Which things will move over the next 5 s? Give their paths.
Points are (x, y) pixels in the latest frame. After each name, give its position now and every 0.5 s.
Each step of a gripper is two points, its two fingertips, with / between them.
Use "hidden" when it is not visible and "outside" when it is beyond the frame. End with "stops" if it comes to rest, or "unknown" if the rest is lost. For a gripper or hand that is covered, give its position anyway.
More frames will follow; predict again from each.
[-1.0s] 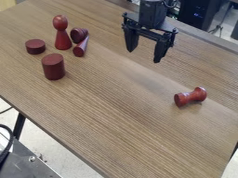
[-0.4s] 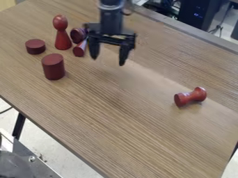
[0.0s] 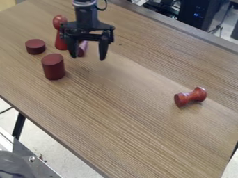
tall dark red wooden cylinder: (54, 67) (54, 67) (54, 67) (54, 67) (54, 67) (55, 67) (59, 67) (64, 65) (78, 58) (91, 50) (113, 55)
black robot gripper: (74, 58)/(102, 61) (68, 49)/(97, 51) (59, 44)/(89, 47) (47, 56)/(77, 54) (38, 66)/(68, 61) (38, 66)/(68, 61) (45, 67)/(74, 64) (52, 74)/(81, 70) (64, 65)/(91, 65) (76, 56)/(102, 59) (99, 60)/(122, 67)

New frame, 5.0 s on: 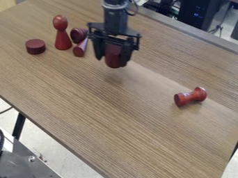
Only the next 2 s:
tall dark red wooden cylinder: (113, 55) (157, 55) (183, 61) (182, 66) (177, 69)
black robot gripper: (99, 60)/(122, 67) (142, 57)/(164, 66) (168, 62)/(188, 73) (167, 64)/(188, 76) (162, 65)/(185, 76)

